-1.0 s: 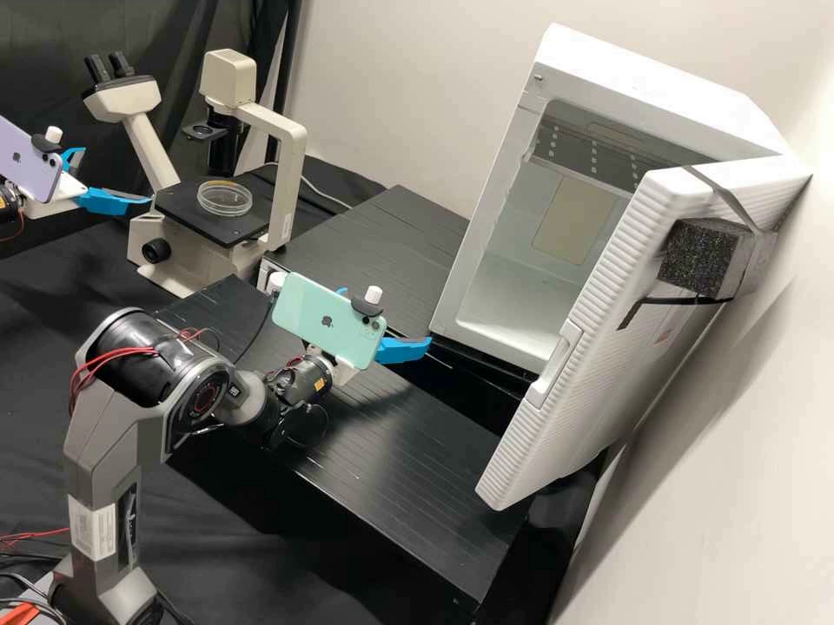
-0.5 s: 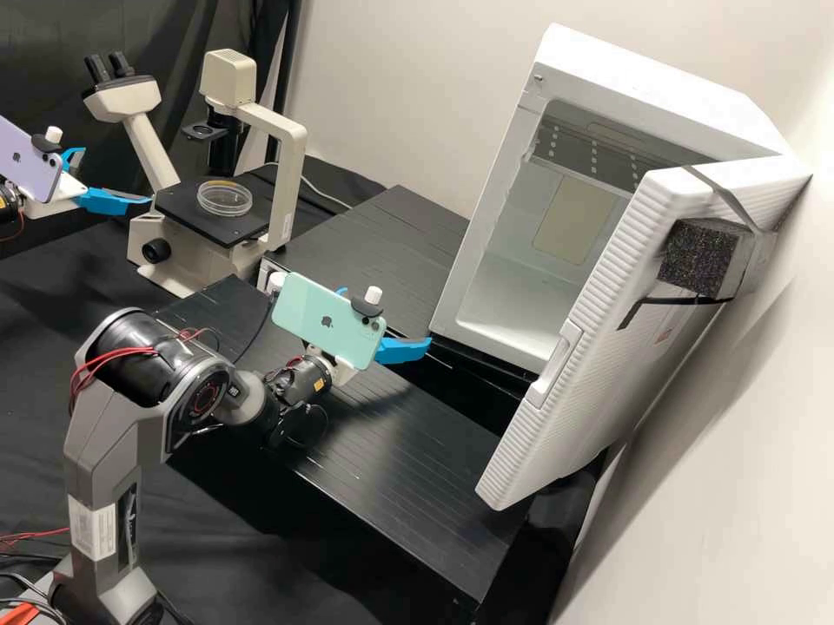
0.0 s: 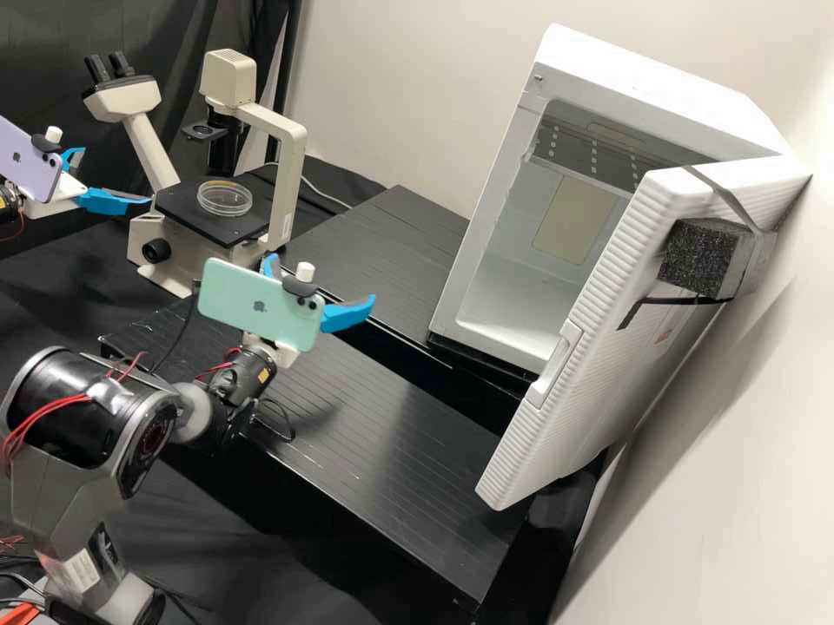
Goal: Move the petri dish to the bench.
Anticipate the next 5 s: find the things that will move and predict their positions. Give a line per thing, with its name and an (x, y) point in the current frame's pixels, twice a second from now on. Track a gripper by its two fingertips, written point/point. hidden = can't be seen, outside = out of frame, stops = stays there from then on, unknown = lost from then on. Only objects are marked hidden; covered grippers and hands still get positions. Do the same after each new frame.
robot's right gripper: (370, 300)/(268, 257) (296, 214)/(186, 197) (266, 187)/(160, 169) (270, 204)/(174, 177) (269, 213)/(177, 186) (266, 199)/(174, 174) (262, 203)/(172, 181) (265, 213)/(177, 189) (268, 219)/(183, 190) (264, 212)/(178, 189) (248, 215)/(187, 197)

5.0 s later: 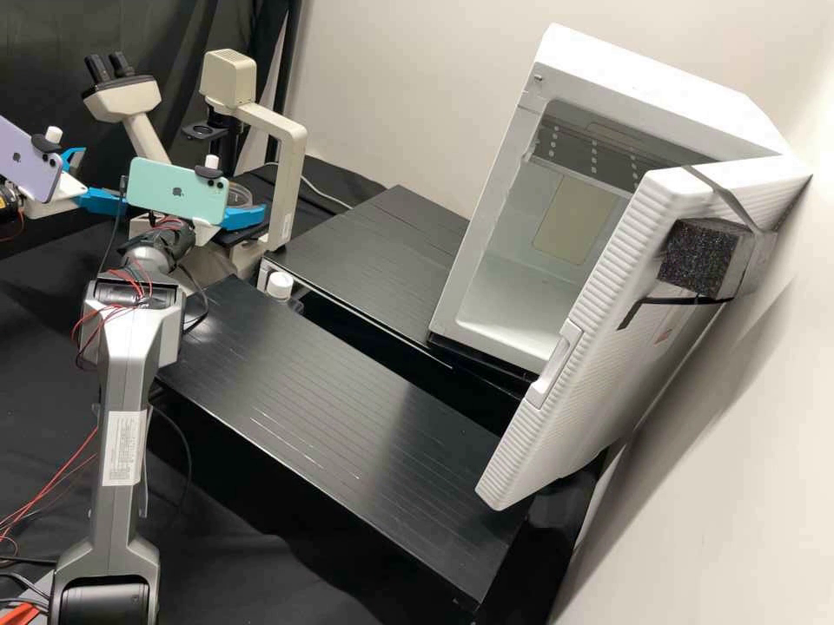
clear petri dish: (224, 198) (224, 198) (223, 197) (223, 195) (237, 192) (249, 210) (283, 264) (287, 322) (295, 366) (314, 380) (318, 378)
robot's right gripper: (248, 215)/(187, 197) (246, 217)/(185, 200) (248, 217)/(187, 200) (249, 218)/(188, 200) (267, 203)/(202, 188) (281, 195)/(207, 182) (318, 278)/(242, 257) (323, 325)/(241, 294) (331, 386)/(256, 353) (346, 396)/(274, 361) (358, 405)/(259, 356)

